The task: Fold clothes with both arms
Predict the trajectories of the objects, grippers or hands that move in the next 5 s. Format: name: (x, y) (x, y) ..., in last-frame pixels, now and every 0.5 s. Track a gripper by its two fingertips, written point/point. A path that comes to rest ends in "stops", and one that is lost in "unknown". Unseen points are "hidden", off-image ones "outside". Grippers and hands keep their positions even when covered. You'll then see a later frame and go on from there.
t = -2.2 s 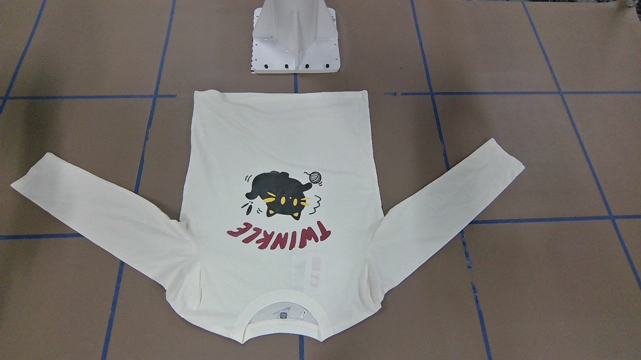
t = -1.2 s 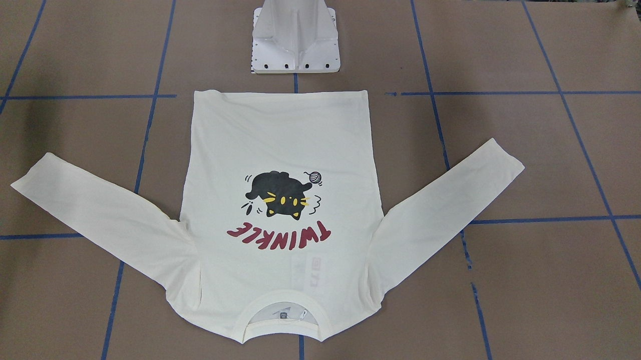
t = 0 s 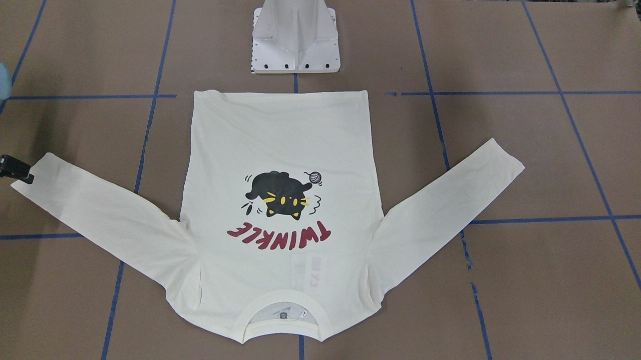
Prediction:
white long-sleeved shirt with cat print: (278, 217) (278, 217) (278, 217) (278, 217) (278, 217) (279, 217) (284, 218) (290, 218) (295, 219) (301, 219) (301, 219)
robot's left gripper: outside outside outside outside outside outside outside outside outside/(640, 111) outside/(622, 111) (596, 137)/(566, 130)
robot's right gripper: (31, 180)/outside (25, 186)/outside (24, 187)/outside (28, 186)/outside (24, 185)/(9, 183) (23, 181)/(23, 181) (89, 176)/(88, 176) (261, 189)/(261, 189) (379, 193)/(379, 193) (412, 178)/(405, 178) (378, 168)/(344, 164)

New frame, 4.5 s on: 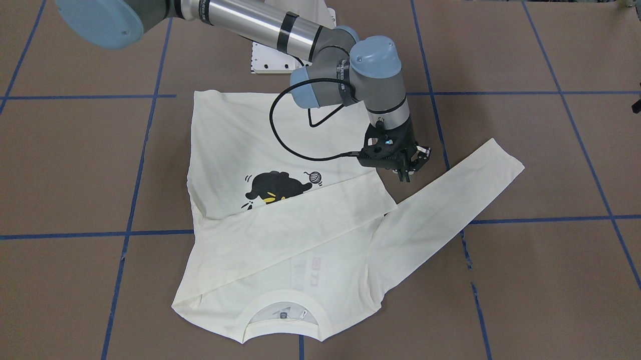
white long-sleeved shirt with cat print: (301, 219) (301, 219) (301, 219) (301, 219) (301, 219) (301, 219) (301, 219) (300, 219) (296, 220) (291, 219) (285, 218)
robot's left gripper: outside/(618, 112) (591, 139)/(562, 133) (554, 153)/(528, 152) (539, 158)/(517, 158) (538, 165)/(516, 166) (531, 166)/(509, 166) (521, 166)/(507, 166) (499, 159)/(499, 159) (426, 150)/(426, 149) (290, 168)/(289, 168) (201, 169)/(200, 169)
robot's right gripper: (415, 177)/(406, 176) (366, 169)/(332, 165) (255, 188)/(225, 178) (230, 188)/(201, 179) (229, 189)/(199, 180) (229, 188)/(200, 179) (230, 187)/(200, 178) (229, 186)/(200, 177) (189, 185)/(159, 178) (96, 182)/(66, 177) (77, 179)/(46, 175)

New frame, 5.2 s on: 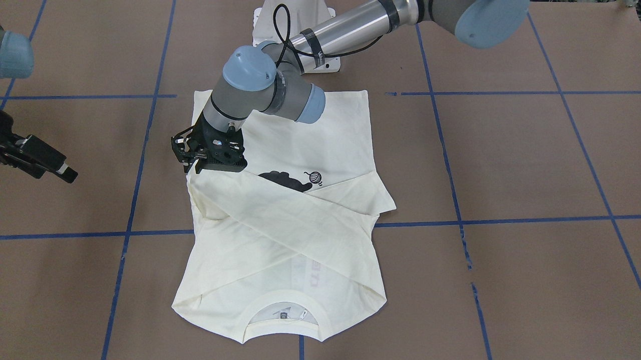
robot's left gripper: (193, 170)/(191, 170) (230, 140)/(199, 137) (318, 115)/(289, 109) (337, 123)/(309, 118) (340, 128)/(312, 123) (342, 129)/(313, 125) (343, 130)/(314, 127) (344, 132)/(316, 129) (354, 114)/(328, 117) (368, 84)/(347, 92) (371, 82)/(353, 90)
robot's right gripper: (76, 179)/(46, 174) (121, 175)/(92, 167) (207, 130)/(181, 122) (216, 111)/(192, 102) (214, 99)/(191, 89) (210, 98)/(190, 88) (206, 100)/(192, 94) (200, 98)/(199, 98) (195, 91)/(195, 91) stops

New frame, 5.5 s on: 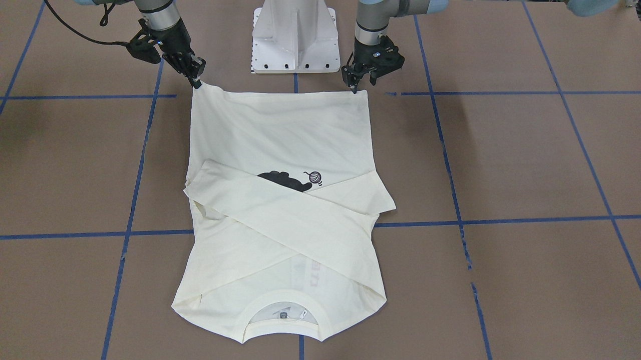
white long-sleeved shirt with cat print: (282, 217) (282, 217) (282, 216) (282, 216) (282, 216) (282, 214) (282, 209) (283, 193) (283, 176) (282, 193) (281, 210)
robot's left gripper: (370, 85)/(354, 92) (370, 86)/(354, 93) (370, 88)/(355, 94) (369, 90)/(357, 94) (367, 91)/(359, 94) (363, 92)/(363, 92) (362, 77)/(362, 77) (370, 50)/(369, 50) (366, 46)/(366, 46) (371, 103)/(371, 103) (380, 171)/(380, 171)
robot's right gripper: (199, 88)/(198, 88) (199, 87)/(198, 87) (200, 86)/(199, 86) (200, 86)/(199, 85) (201, 85)/(200, 84) (202, 83)/(201, 83) (206, 73)/(205, 73) (206, 56)/(205, 55) (195, 60)/(195, 60) (196, 111)/(196, 111) (172, 187)/(171, 187)

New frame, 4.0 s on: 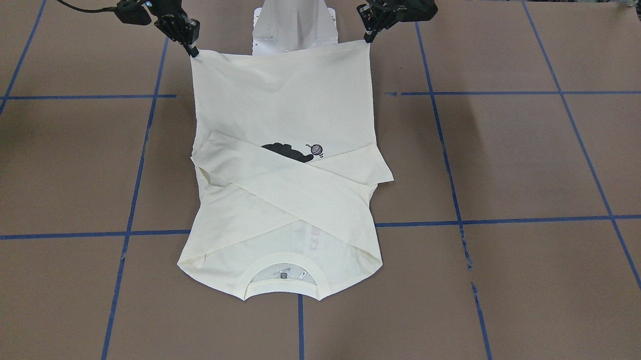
white long-sleeved shirt with cat print: (283, 176) (282, 193) (281, 209) (281, 223) (283, 226) stops
robot's left gripper: (366, 46)/(366, 46) (371, 102)/(371, 102) (380, 170)/(380, 170) (381, 231)/(380, 231) (387, 251)/(386, 251) (399, 253)/(397, 253) (410, 235)/(395, 238) (410, 215)/(394, 217) stops
robot's right gripper: (196, 60)/(195, 60) (197, 110)/(196, 110) (172, 186)/(171, 186) (163, 245)/(162, 245) (169, 257)/(168, 256) (176, 260)/(174, 259) (188, 250)/(173, 244) (196, 199)/(178, 192) (199, 165)/(181, 156) (203, 165)/(186, 155) (200, 172)/(186, 163)

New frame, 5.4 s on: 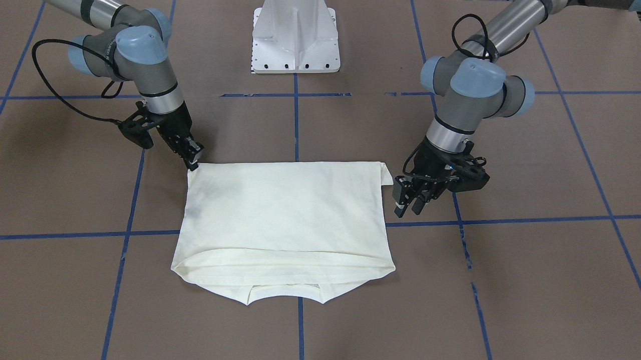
white long-sleeved shirt with cat print: (284, 228) (269, 204) (255, 177) (245, 144) (244, 143) (244, 143) (250, 145) (256, 147) (290, 185) (300, 199) (301, 202)
robot's left gripper: (414, 212)/(398, 215) (411, 212)/(395, 214) (397, 200)/(381, 201) (365, 166)/(349, 168) (351, 148)/(335, 153) (354, 145)/(338, 152) (347, 143)/(338, 146) (354, 155)/(353, 155) (376, 215)/(376, 215) (370, 263)/(359, 267) (394, 199)/(382, 200)
robot's right gripper: (196, 171)/(190, 167) (194, 149)/(193, 148) (206, 82)/(205, 81) (219, 40)/(211, 37) (216, 62)/(194, 53) (201, 93)/(181, 81) (200, 96)/(180, 84) (202, 96)/(182, 85) (206, 101)/(185, 89) (216, 111)/(196, 99) (256, 124)/(228, 118)

